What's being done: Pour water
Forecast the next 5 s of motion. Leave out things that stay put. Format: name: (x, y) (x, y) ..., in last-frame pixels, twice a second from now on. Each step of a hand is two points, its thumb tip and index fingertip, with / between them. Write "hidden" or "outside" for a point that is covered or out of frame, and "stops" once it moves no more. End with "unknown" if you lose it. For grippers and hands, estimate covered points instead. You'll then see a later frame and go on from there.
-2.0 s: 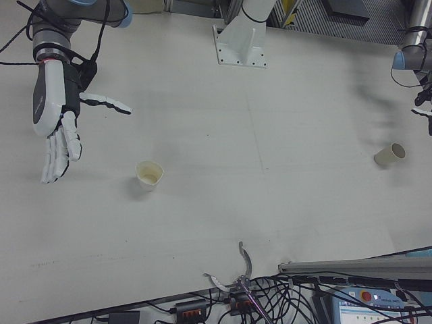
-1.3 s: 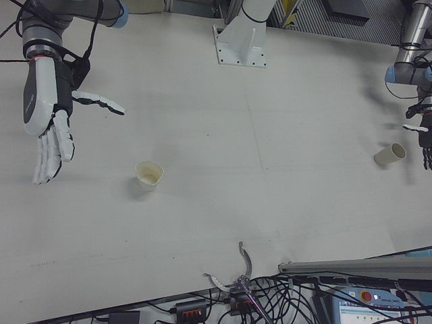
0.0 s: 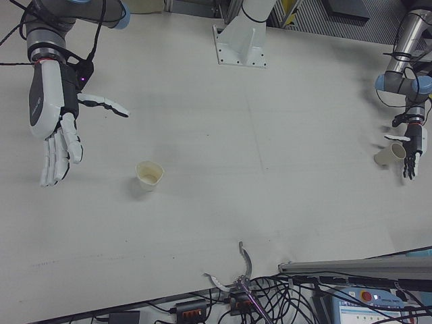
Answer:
beige cup: (390, 154) (390, 154) (388, 153) (389, 153) (390, 152) (391, 151) (393, 151) (395, 151) (399, 151) (402, 151) (404, 151)
left robot hand: (129, 114)/(78, 162) (129, 114)/(78, 162) (127, 117)/(75, 166) (126, 117)/(74, 167) (126, 118)/(72, 168) (126, 118)/(71, 169) (126, 116)/(71, 168) (127, 114)/(72, 168) (129, 114)/(75, 169) (131, 117)/(78, 169) (135, 131)/(89, 186)
right robot hand: (385, 136)/(415, 176) (379, 140)/(413, 177) (375, 140)/(406, 178) (375, 140)/(400, 174) (375, 141)/(393, 170) (375, 142)/(387, 166) (377, 143)/(389, 163) (379, 143)/(391, 161) (382, 144)/(395, 160) (385, 144)/(400, 159) (386, 144)/(403, 159)

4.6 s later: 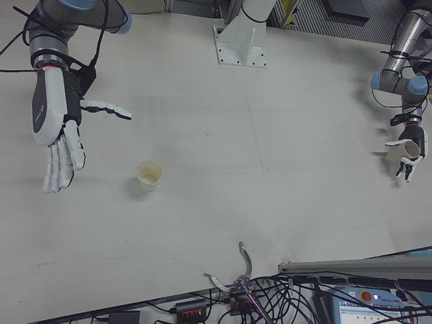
left robot hand: (132, 117)/(79, 169) (136, 135)/(92, 190) (141, 150)/(104, 207) (147, 150)/(112, 207) (153, 151)/(120, 207) (155, 151)/(122, 204) (154, 151)/(121, 201) (158, 154)/(131, 201) (161, 155)/(136, 201) (163, 157)/(142, 201) (166, 158)/(148, 204)

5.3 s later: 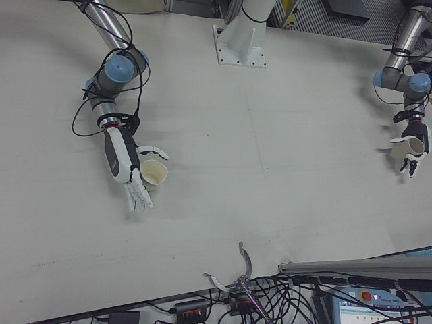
white paper cup: (153, 175) (155, 174) (157, 172) (165, 165) (174, 158) (186, 150) (203, 140) (221, 131) (237, 127) (253, 122) (250, 122)
beige cup: (408, 148) (407, 148) (407, 148) (390, 150) (372, 151) (350, 149) (323, 143) (298, 137) hidden hidden hidden
left robot hand: (168, 159)/(152, 207) (165, 160)/(160, 198) (163, 161)/(168, 190) (171, 154)/(181, 181) (180, 147)/(193, 171) (192, 139)/(209, 162) (210, 131)/(230, 152) (228, 122)/(251, 142) (244, 116)/(267, 136) (260, 109)/(284, 129) (258, 109)/(281, 133)
right robot hand: (389, 141)/(406, 156) (389, 141)/(406, 156) (389, 141)/(406, 156) (373, 141)/(388, 156) (355, 141)/(369, 157) (334, 139)/(345, 154) (308, 135)/(316, 147) (283, 131)/(288, 139) (277, 126)/(282, 135) (271, 122)/(276, 131) (279, 124)/(284, 134)

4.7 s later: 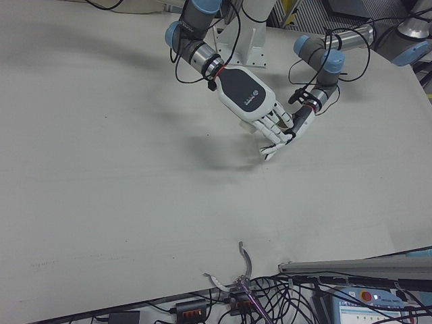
white paper cup: (260, 120) (242, 123) (224, 125) (204, 132) (184, 139) (172, 143) (173, 144) (173, 144) (167, 150) (161, 155) (165, 153)
beige cup: hidden hidden (323, 141) (352, 143) (383, 146) (403, 146) stops
left robot hand: (267, 107)/(292, 126) (251, 111)/(272, 139) (234, 115)/(253, 152) (216, 121)/(230, 159) (197, 127)/(206, 166) (186, 132)/(191, 171) (187, 133)/(191, 172) (187, 133)/(191, 173) (180, 138)/(180, 181) (174, 142)/(169, 189) (178, 142)/(161, 199)
right robot hand: (269, 120)/(273, 130) (288, 128)/(293, 137) (306, 135)/(313, 145) (337, 139)/(345, 149) (368, 143)/(379, 152) (390, 142)/(401, 154) (395, 135)/(409, 159) (395, 131)/(422, 169) (407, 121)/(426, 156) (420, 112)/(430, 144) (426, 107)/(431, 138)

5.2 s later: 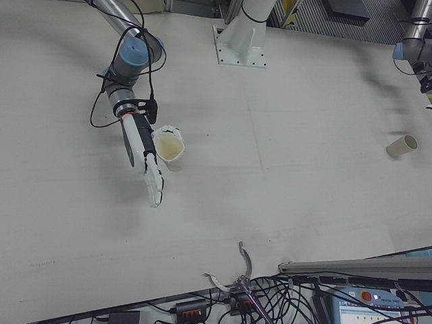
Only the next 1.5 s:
white paper cup: (170, 150) (174, 164) (178, 178) (181, 188)
left robot hand: (182, 140)/(159, 202) (194, 128)/(174, 193) (207, 117)/(189, 183) (216, 109)/(201, 176)
right robot hand: (426, 107)/(431, 138) (423, 103)/(431, 135) (421, 99)/(431, 133) (419, 97)/(431, 132)

